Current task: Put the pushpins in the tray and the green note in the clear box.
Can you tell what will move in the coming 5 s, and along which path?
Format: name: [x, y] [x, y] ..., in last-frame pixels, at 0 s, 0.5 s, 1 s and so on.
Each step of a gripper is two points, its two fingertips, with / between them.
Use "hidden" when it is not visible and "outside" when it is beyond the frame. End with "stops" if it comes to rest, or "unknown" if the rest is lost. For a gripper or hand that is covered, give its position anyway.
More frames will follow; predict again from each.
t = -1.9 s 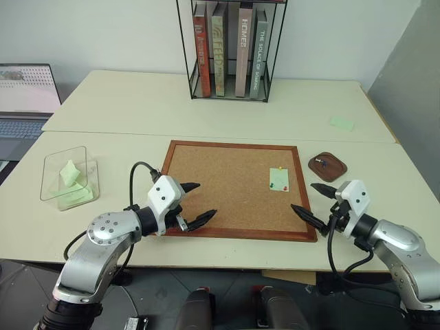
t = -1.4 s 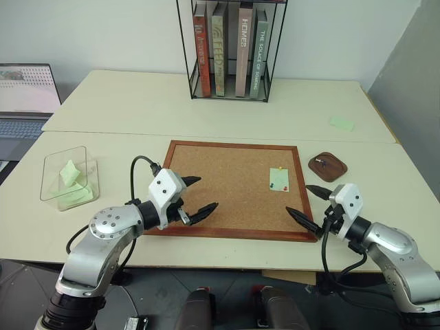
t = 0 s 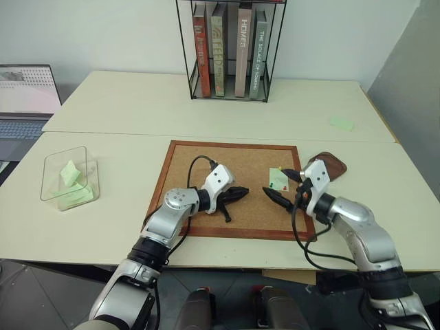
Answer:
yellow pushpin: [280, 168] [280, 168] hidden hidden hidden hidden hidden hidden [340, 174] hidden hidden
right gripper: [280, 170]/[262, 187] [284, 165]/[268, 176] [282, 165]/[273, 171] [279, 165]/[276, 167] [293, 154]/[291, 156] [320, 159]/[318, 161] [333, 166]/[327, 170] [337, 164]/[323, 169] [342, 162]/[326, 170] [340, 162]/[321, 171] [334, 163]/[310, 173]

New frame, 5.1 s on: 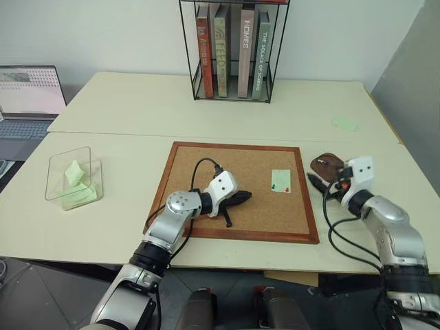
red pushpin: [285, 188] [286, 189] [287, 189] hidden hidden hidden hidden hidden [335, 167] stops
right gripper: [333, 164]/[307, 173] [308, 179]/[291, 187] [289, 186]/[284, 190] [287, 179]/[284, 182] [306, 165]/[304, 167] [325, 162]/[322, 164] [332, 161]/[321, 167] [322, 160]/[300, 171] [294, 172]/[277, 183] [276, 180]/[269, 186] [270, 173]/[267, 176]

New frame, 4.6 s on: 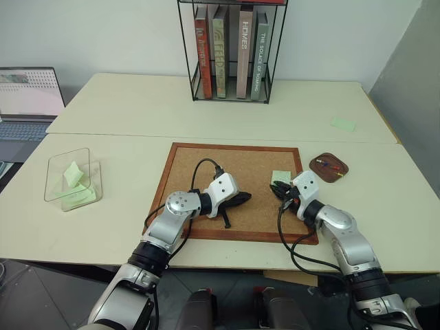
green pushpin: [274, 184] hidden hidden [263, 177] hidden hidden hidden hidden hidden hidden hidden
green paper note: [280, 181] [278, 172] [278, 165] [273, 164] [267, 166] [267, 167] [269, 167] [261, 162] [254, 157] [242, 149] [229, 139]
left gripper: [251, 194]/[252, 196] [251, 194]/[252, 196] [247, 169]/[250, 175] [241, 162]/[254, 169] [269, 162]/[271, 164] [266, 162]/[268, 164] [264, 162]/[265, 163] [257, 155]/[258, 157] [250, 148]/[251, 150] [239, 138]/[240, 140] [225, 129]/[226, 131]
right gripper: [274, 181]/[269, 186] [269, 171]/[267, 174] [269, 164]/[267, 167] [261, 174]/[261, 177] [256, 178]/[254, 180] [255, 178]/[254, 180] [259, 176]/[257, 178] [280, 164]/[278, 166] [301, 152]/[298, 155] [319, 146]/[313, 151] [314, 134]/[300, 144]

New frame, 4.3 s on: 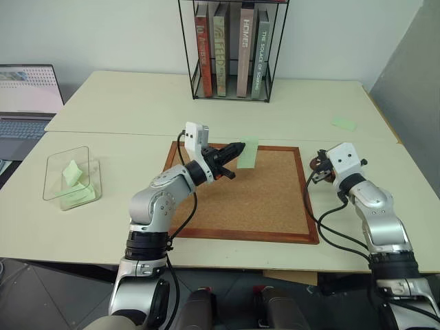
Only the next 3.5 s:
green paper note: [247, 153] [234, 143] [221, 133] [185, 126] [70, 152] [63, 170] [71, 177] [71, 177]
left gripper: [244, 142]/[245, 144] [230, 132]/[232, 135] [217, 123]/[218, 125] [181, 115]/[182, 117] [67, 142]/[69, 144] [38, 160]/[54, 159] [47, 139]/[76, 140] [128, 139]/[154, 148]
right gripper: [320, 151]/[318, 153] [316, 139]/[305, 147] [312, 127]/[293, 140] [273, 128]/[254, 154] [221, 150]/[209, 181] [205, 159]/[195, 192] [207, 163]/[198, 197] [249, 163]/[233, 189]

